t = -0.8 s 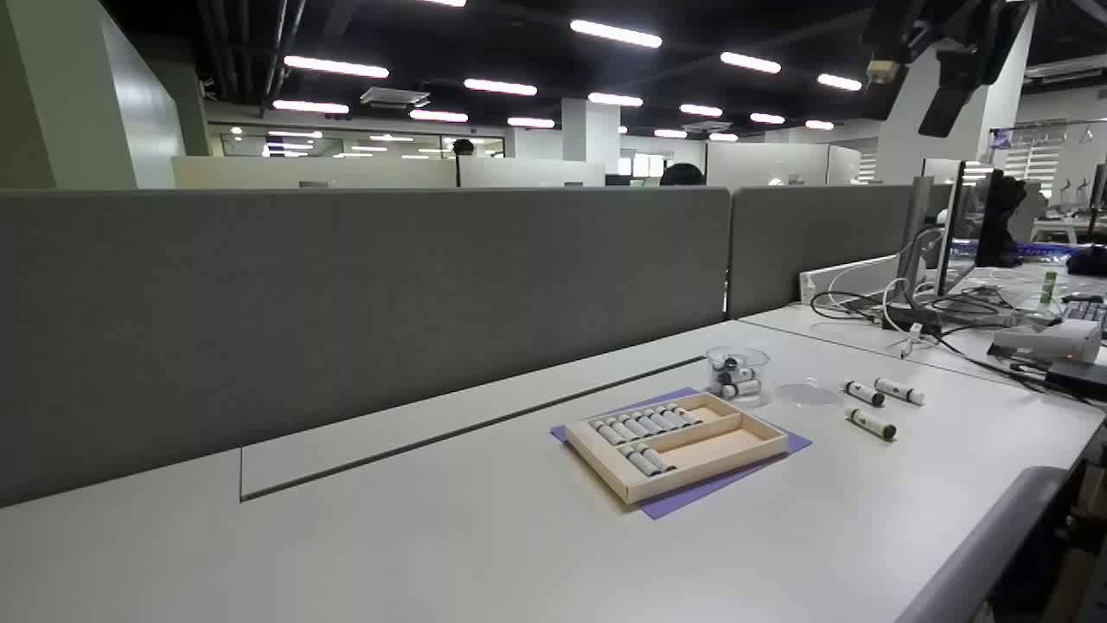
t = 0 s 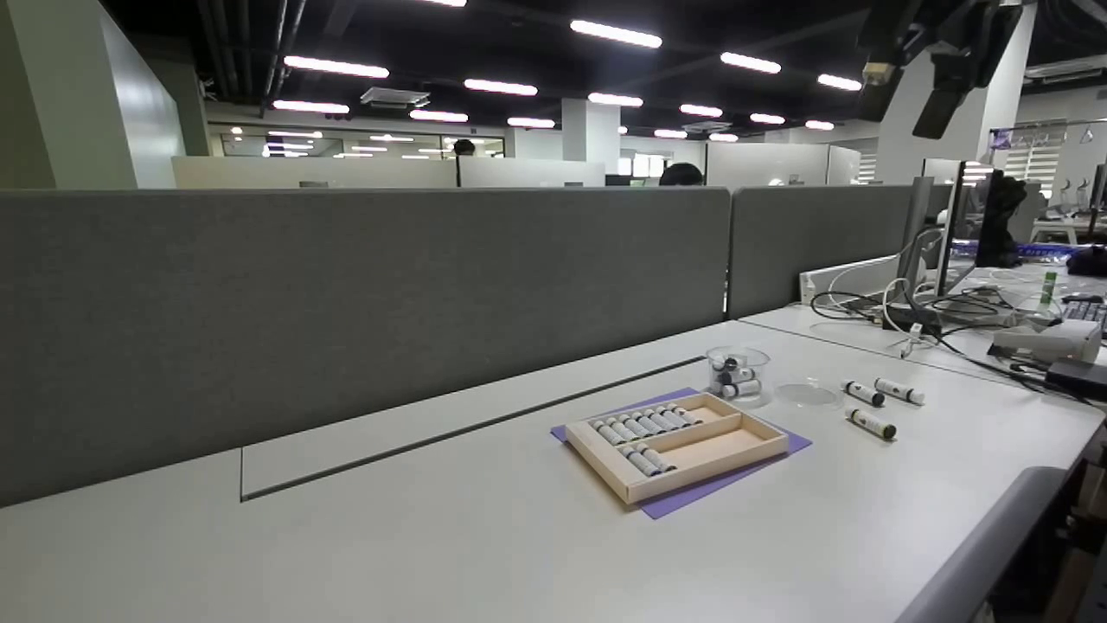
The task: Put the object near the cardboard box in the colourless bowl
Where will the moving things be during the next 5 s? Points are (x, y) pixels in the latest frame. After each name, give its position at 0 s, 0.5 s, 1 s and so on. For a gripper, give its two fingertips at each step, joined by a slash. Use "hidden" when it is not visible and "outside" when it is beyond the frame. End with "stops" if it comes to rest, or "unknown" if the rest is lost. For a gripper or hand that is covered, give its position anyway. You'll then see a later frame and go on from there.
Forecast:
oil pastel with olive-green ends: (870, 422) (870, 422) (870, 422) (870, 422) (870, 422) (870, 422) (870, 422) (870, 422) (875, 421) (850, 393) (810, 356)
black robot gripper: (868, 119)/(927, 137) (885, 204)/(939, 208) (903, 277)/(955, 268) (898, 276)/(950, 269) (879, 313)/(929, 303) (870, 350)/(919, 339) (861, 386)/(910, 376) (853, 421)/(900, 411) (856, 422)/(881, 416) (834, 394)/(853, 391) (798, 356)/(815, 355)

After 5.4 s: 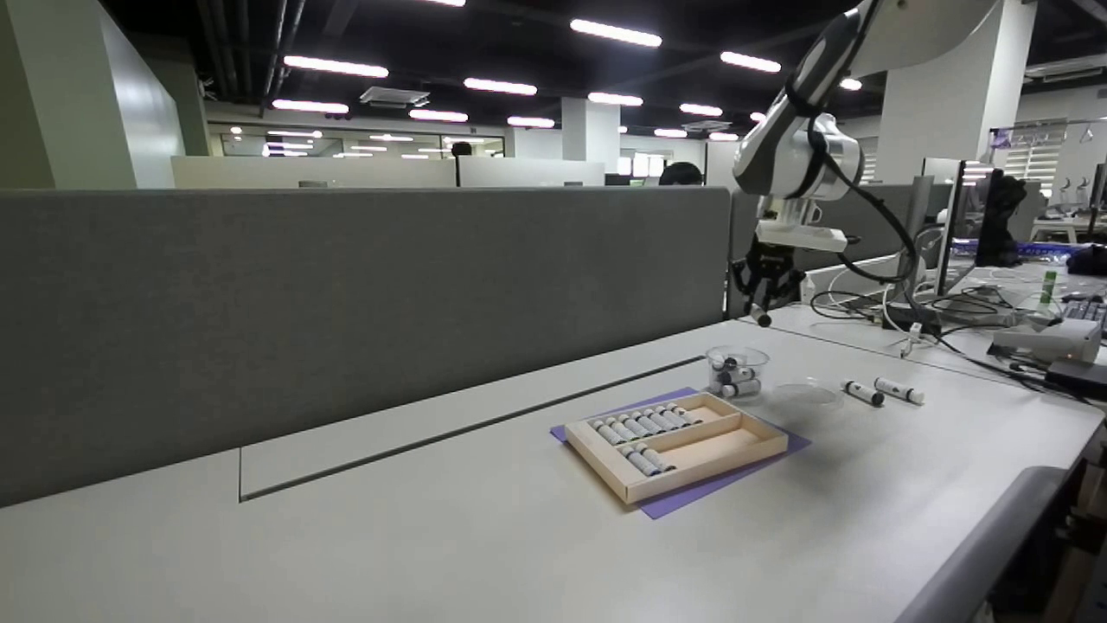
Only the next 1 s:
oil pastel with olive-green ends: (756, 311) (739, 332) (752, 363)
black robot gripper: (747, 313)/(763, 313) (731, 333)/(746, 334) (715, 326)/(752, 333)

